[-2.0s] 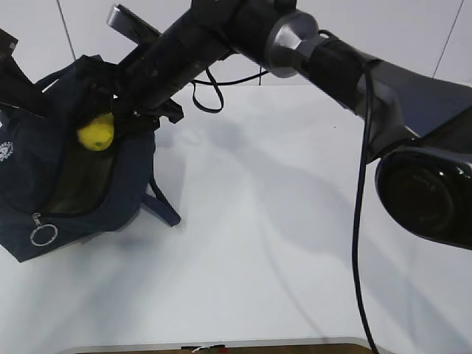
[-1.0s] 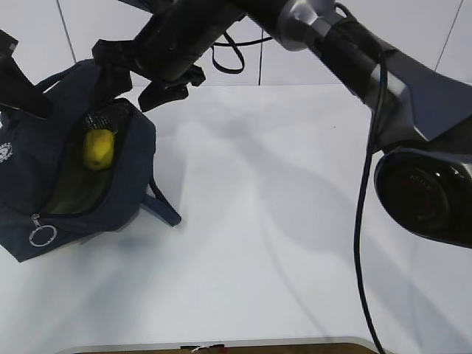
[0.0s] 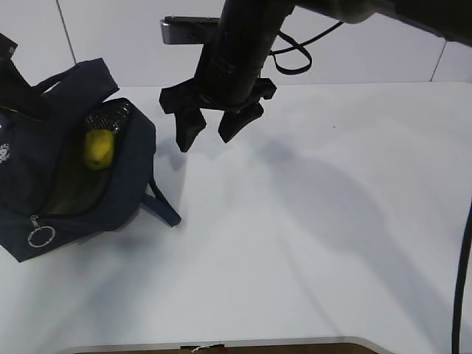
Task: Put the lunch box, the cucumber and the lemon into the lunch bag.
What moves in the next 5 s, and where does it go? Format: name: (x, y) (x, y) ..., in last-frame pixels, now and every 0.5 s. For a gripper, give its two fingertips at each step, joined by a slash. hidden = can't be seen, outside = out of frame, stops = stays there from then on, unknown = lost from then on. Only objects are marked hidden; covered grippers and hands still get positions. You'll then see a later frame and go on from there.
yellow lemon: (99, 149) (99, 149) (99, 149) (99, 149) (100, 150) (101, 152) (88, 154) hidden hidden hidden hidden
navy lunch bag: (72, 162) (72, 162) (72, 162) (72, 162) (72, 162) (72, 163) (79, 159) (104, 141) (120, 135) (132, 132) (181, 136)
robot's left gripper: (50, 116)/(50, 116) (50, 116)/(50, 116) (50, 116)/(50, 116) (50, 116)/(50, 116) (50, 116)/(50, 116) (50, 116)/(50, 116) (52, 119)/(52, 118) (77, 97)/(77, 96) (88, 104)/(88, 104) (105, 101)/(105, 100) (155, 97)/(155, 96)
robot's right gripper: (183, 146)/(220, 138) (147, 134)/(185, 134) (131, 153)/(167, 154) (128, 161)/(161, 162) (132, 164)/(158, 164) (144, 167)/(146, 167) (141, 146)/(142, 146) (148, 73)/(149, 73) (165, 76)/(166, 76) (181, 75)/(182, 74) (224, 71)/(225, 70)

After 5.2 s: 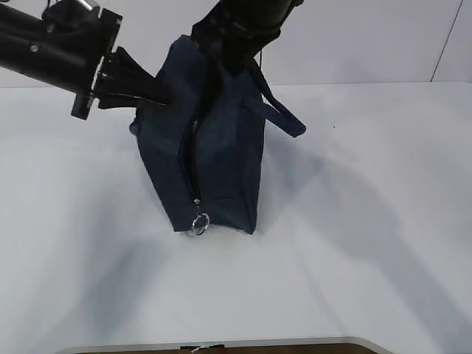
navy lunch bag: (203, 139) (207, 142) (210, 144) stops
robot's left gripper: (175, 103)/(175, 103) (188, 108)/(188, 108) (185, 111)/(189, 104) (177, 101)/(187, 89) (142, 85)/(154, 77) (69, 65)/(85, 64) (41, 26)/(58, 25) (40, 24)/(57, 22) (46, 22)/(62, 20) (51, 21)/(68, 17) (52, 20)/(69, 16)
robot's right gripper: (232, 66)/(233, 66) (229, 87)/(231, 86) (218, 90)/(244, 77) (220, 25)/(253, 12) outside (237, 43)/(272, 32) (261, 116)/(292, 97) (277, 151)/(308, 132) (288, 188)/(317, 162) (255, 237)/(279, 205) (232, 272)/(254, 244)

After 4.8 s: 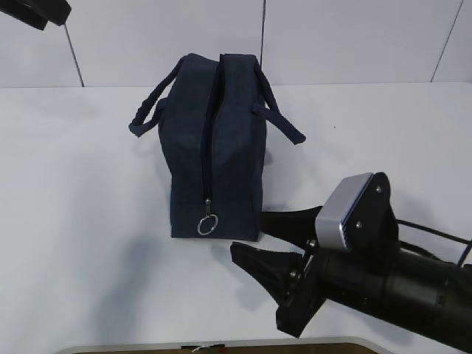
robot's right gripper: (236, 253)/(259, 223) (222, 275)/(244, 248) (201, 260)/(222, 237) (195, 248)/(217, 225) (192, 239)/(214, 218) (179, 241)/(201, 219) (182, 237)/(202, 218) (189, 229)/(201, 218) (189, 228)/(201, 217) (189, 228)/(201, 218) (193, 225)/(198, 220)

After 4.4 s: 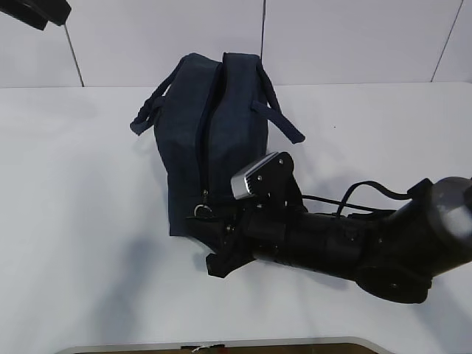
navy lunch bag: (212, 145) (212, 145) (212, 145) (212, 145) (212, 145) (210, 144) (204, 143) (202, 144) (204, 147) (205, 149) (206, 150)
robot's left gripper: (52, 20)/(69, 16) (52, 20)/(69, 16) (52, 20)/(68, 17) (52, 20)/(68, 17) (52, 20)/(68, 17) (57, 70)/(73, 67) (59, 136)/(75, 136) (60, 143)/(74, 144) (84, 142)/(97, 145) (113, 170)/(125, 175) (137, 175)/(152, 181)
robot's right gripper: (189, 228)/(201, 218) (192, 226)/(199, 219) (197, 224)/(198, 224) (204, 224)/(204, 224) (216, 209)/(216, 209) (214, 195)/(215, 195) (198, 156)/(198, 156) (200, 144)/(201, 143) (191, 133)/(192, 132) (190, 130)/(190, 129) (194, 125)/(195, 125)

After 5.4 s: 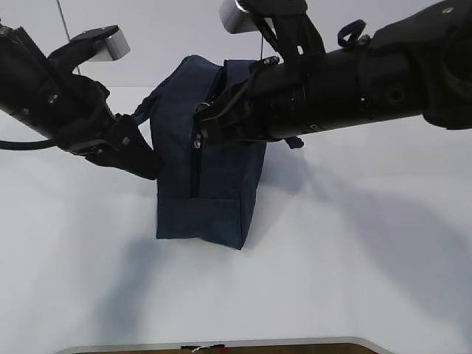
navy lunch bag: (207, 150) (207, 150) (206, 151) (206, 151) (203, 152) (201, 155) (200, 161) (202, 166) (202, 169) (199, 169) (196, 170)
robot's left gripper: (150, 165)/(165, 172) (154, 178)/(168, 184) (176, 170)/(185, 176) (176, 175)/(177, 176) (173, 181)/(173, 181) (166, 185)/(166, 185) (157, 192)/(157, 192) (151, 203)/(151, 204) (150, 206)/(150, 206) (142, 192)/(150, 198) (121, 121)/(140, 125)
robot's right gripper: (199, 120)/(200, 120) (206, 113)/(206, 113) (204, 104)/(204, 104) (208, 90)/(208, 90) (198, 64)/(198, 64) (205, 58)/(205, 58) (208, 50)/(208, 50) (232, 47)/(232, 47) (244, 47)/(244, 47) (228, 46)/(228, 46) (222, 48)/(222, 47)

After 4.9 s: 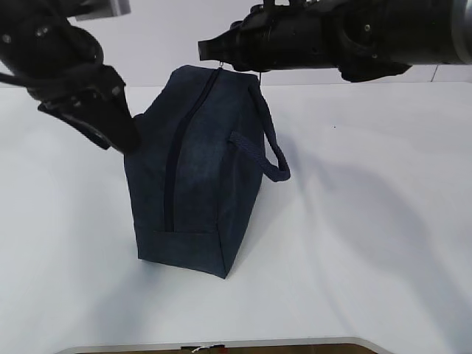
navy lunch bag: (196, 170) (196, 170) (196, 170) (196, 170) (190, 170) (182, 171) (169, 173) (164, 179) (161, 184) stops
robot's left gripper: (122, 141)/(140, 147) (127, 111)/(145, 113) (152, 98)/(169, 98) (176, 114)/(192, 112) (182, 124)/(182, 125) (168, 116)/(168, 116) (161, 126)/(161, 126) (157, 129)/(157, 129) (156, 131)/(156, 131) (153, 108)/(164, 114) (159, 70)/(176, 76)
robot's right gripper: (223, 47)/(224, 47) (217, 50)/(218, 49) (218, 49)/(219, 49) (218, 49)/(219, 49) (218, 49)/(218, 49) (237, 50)/(237, 50) (241, 75)/(241, 75) (234, 86)/(234, 86) (235, 104)/(236, 104) (229, 87)/(229, 88) (228, 89)/(228, 89)

